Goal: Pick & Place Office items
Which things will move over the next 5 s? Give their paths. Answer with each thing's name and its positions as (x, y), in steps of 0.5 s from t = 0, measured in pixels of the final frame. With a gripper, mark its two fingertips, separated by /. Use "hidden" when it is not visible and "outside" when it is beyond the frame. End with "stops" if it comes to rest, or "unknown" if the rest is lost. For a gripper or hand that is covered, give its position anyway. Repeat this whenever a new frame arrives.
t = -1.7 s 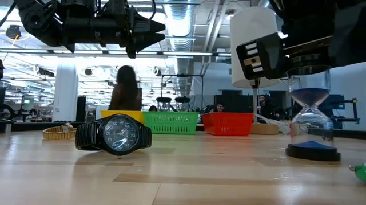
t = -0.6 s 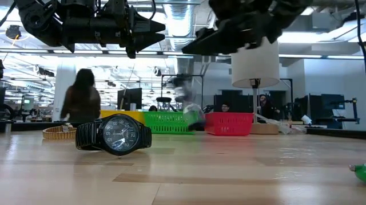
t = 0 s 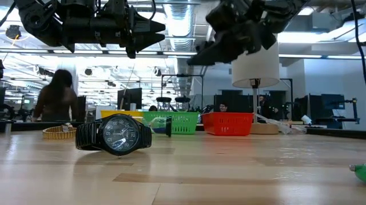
hourglass with blue sand: (150, 126) (150, 126) (150, 126) (150, 126) (150, 126) (155, 112) (164, 89) (172, 65) (156, 90) (155, 100) (164, 105)
green wristwatch: (365, 172) (365, 172) (365, 172) (365, 172) (365, 172) (365, 172) (365, 172) (365, 172) (365, 171) (365, 164) (365, 160)
robot's left gripper: (165, 37)/(166, 29) (159, 67)/(157, 62) (140, 98)/(138, 97) (132, 127)/(130, 133) (136, 128)/(134, 133) (136, 128)/(133, 133) (154, 92)/(151, 99) (160, 60)/(156, 69) (157, 86)/(149, 95) (157, 93)/(146, 102) (161, 94)/(148, 103)
robot's right gripper: (195, 62)/(188, 65) (190, 106)/(181, 106) (181, 113)/(175, 111) (182, 113)/(176, 112) (182, 114)/(176, 112) (188, 119)/(182, 118) (235, 99)/(224, 102) (263, 79)/(255, 82) (268, 84)/(259, 86) (263, 82)/(255, 84) (262, 81)/(255, 84)

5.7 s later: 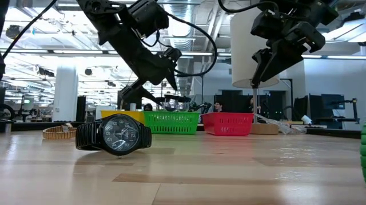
hourglass with blue sand: (178, 112) (181, 114) (182, 115) (182, 115) (182, 115) (182, 115) (182, 115) (181, 115) (181, 112) (179, 107) (178, 102)
green wristwatch: (365, 155) (365, 157) (365, 166) (365, 166) (365, 166) (365, 166) (365, 166) (365, 166) (365, 165) (365, 163) (365, 160)
robot's left gripper: (175, 90)/(161, 103) (177, 67)/(171, 82) (160, 19)/(162, 16) (159, 52)/(160, 49) (162, 58)/(163, 56) stops
robot's right gripper: (262, 81)/(254, 83) (262, 81)/(254, 83) (256, 76)/(249, 79) (244, 66)/(238, 70) (219, 71)/(218, 73) (203, 107)/(204, 105) (197, 115)/(196, 113) (194, 109)/(193, 107) (194, 109)/(193, 107) (193, 109)/(193, 108) (193, 98)/(192, 97)

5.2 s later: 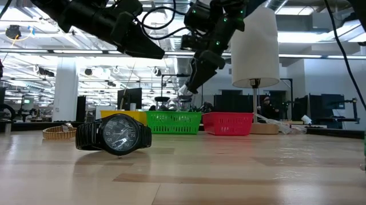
hourglass with blue sand: (178, 100) (181, 98) (188, 95) (185, 95) (183, 96) (182, 97) (176, 107) (173, 113) stops
green wristwatch: (365, 159) (365, 159) (365, 159) (364, 156) (361, 155) (357, 155) (356, 154) stops
robot's right gripper: (190, 91)/(188, 90) (194, 90)/(188, 85) (194, 100)/(184, 93) (190, 102)/(178, 95) (191, 101)/(175, 94) (190, 101)/(174, 93) (187, 99)/(171, 90) (192, 96)/(179, 89) (217, 98)/(210, 93) (251, 78)/(246, 75) (276, 65)/(271, 67)

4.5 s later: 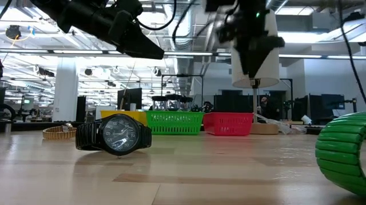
green wristwatch: (355, 154) (355, 154) (355, 154) (355, 154) (355, 154) (355, 154) (355, 154) (355, 154) (356, 154) (360, 155) (337, 151)
robot's left gripper: (163, 58)/(163, 54) (163, 57)/(164, 54) (163, 57)/(164, 52) (163, 57)/(165, 52) (163, 58)/(166, 54) (163, 55)/(165, 49) (163, 49)/(164, 37) (164, 36)/(163, 17) (160, 19)/outside (160, 16)/outside (161, 15)/outside
robot's right gripper: (251, 78)/(246, 75) (276, 65)/(271, 67) (283, 81)/(273, 86) (276, 121)/(264, 123) (254, 101)/(238, 105) (255, 52)/(232, 67) outside/(306, 54) outside/(340, 93) outside/(315, 95) outside/(348, 152) outside/(333, 149)

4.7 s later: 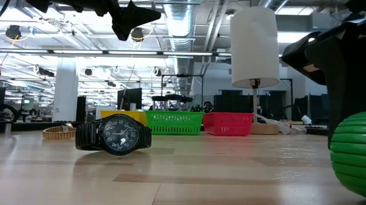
green wristwatch: (361, 155) (321, 149) (289, 122) (256, 95) (229, 104) hidden hidden hidden hidden hidden hidden
robot's left gripper: (161, 15)/outside (161, 15)/outside (161, 15)/outside (161, 15)/outside (162, 15)/outside (164, 19)/outside (165, 21)/outside (165, 21)/outside (165, 20)/outside (166, 18)/outside (168, 12)/outside
robot's right gripper: outside/(347, 152) (323, 157)/(309, 153) (274, 97)/(270, 93) (247, 60)/(247, 58) (222, 99)/(223, 98) (219, 111)/(219, 110) (219, 111)/(219, 110) (215, 97)/(216, 97) (231, 71)/(229, 73) (267, 52)/(258, 59) (308, 59)/(287, 67)

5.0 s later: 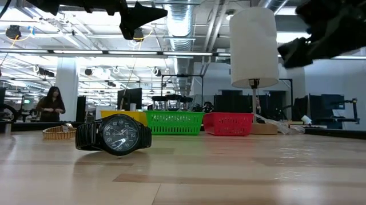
black wristwatch: (114, 135) (114, 135) (114, 135) (114, 135) (114, 135) (113, 135) (112, 135) (110, 135) (115, 134) (129, 133) (126, 128)
robot's left gripper: (168, 12)/outside (170, 19)/outside (181, 11)/outside outside (220, 22)/outside (185, 55)/(184, 35) (128, 112)/(116, 103) (96, 133)/(68, 129) (101, 130)/(79, 132) (114, 127)/(110, 128) (125, 118)/(125, 118)
robot's right gripper: (308, 59)/(287, 67) (301, 40)/(280, 48) (287, 47)/(267, 55) (297, 20)/(277, 30) (300, 24)/(280, 31) (297, 41)/(277, 47) (286, 27)/(267, 34) stops

